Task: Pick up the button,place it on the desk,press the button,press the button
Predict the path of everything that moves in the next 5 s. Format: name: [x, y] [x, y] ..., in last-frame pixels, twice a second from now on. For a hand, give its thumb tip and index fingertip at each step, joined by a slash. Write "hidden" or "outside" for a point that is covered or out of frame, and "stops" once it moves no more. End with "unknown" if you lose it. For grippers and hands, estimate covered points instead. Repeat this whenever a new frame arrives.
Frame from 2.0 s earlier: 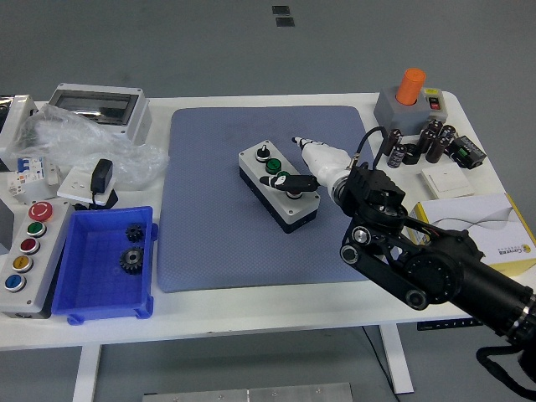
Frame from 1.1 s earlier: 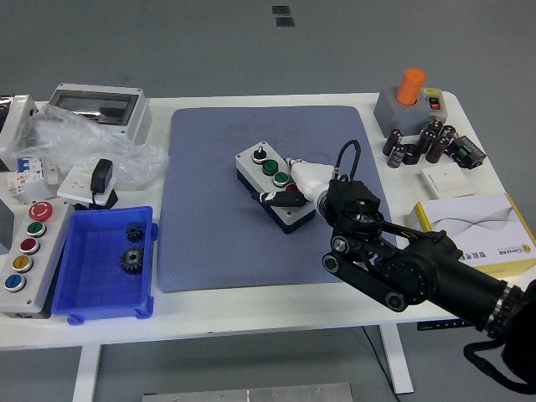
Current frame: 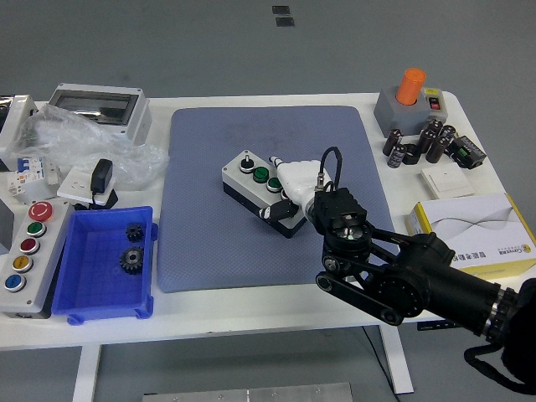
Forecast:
grey four-button control box: [264, 193] [261, 196] [261, 177] [247, 177] [240, 190] [249, 201] [253, 205] [256, 207] [257, 211] [260, 205] [260, 206]
white and black robot hand: [260, 214]/[271, 159] [257, 213]/[269, 165] [254, 194]/[268, 146] [244, 195]/[250, 146] [242, 211]/[238, 161] [251, 219]/[245, 174] [254, 220]/[250, 179] [258, 221]/[255, 181] [260, 226]/[257, 186] [262, 214]/[245, 158] [274, 201]/[261, 130]

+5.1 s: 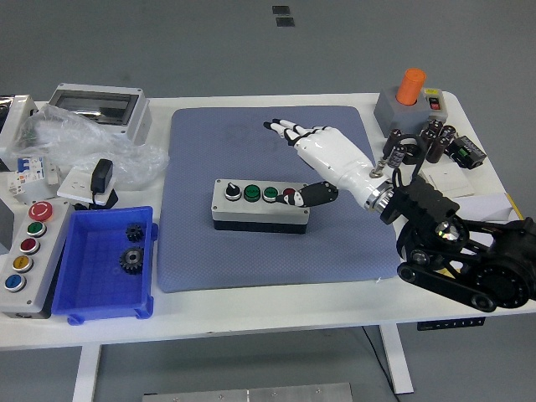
white and black robot hand: [276, 199]/[264, 124] [333, 205]/[338, 133] [319, 219]/[295, 173] [315, 216]/[293, 184] [316, 225]/[296, 196] [312, 230]/[292, 197] [300, 188]/[278, 151] [312, 99]/[313, 49] [343, 60]/[361, 26] [356, 50]/[370, 24] [369, 33]/[376, 11]

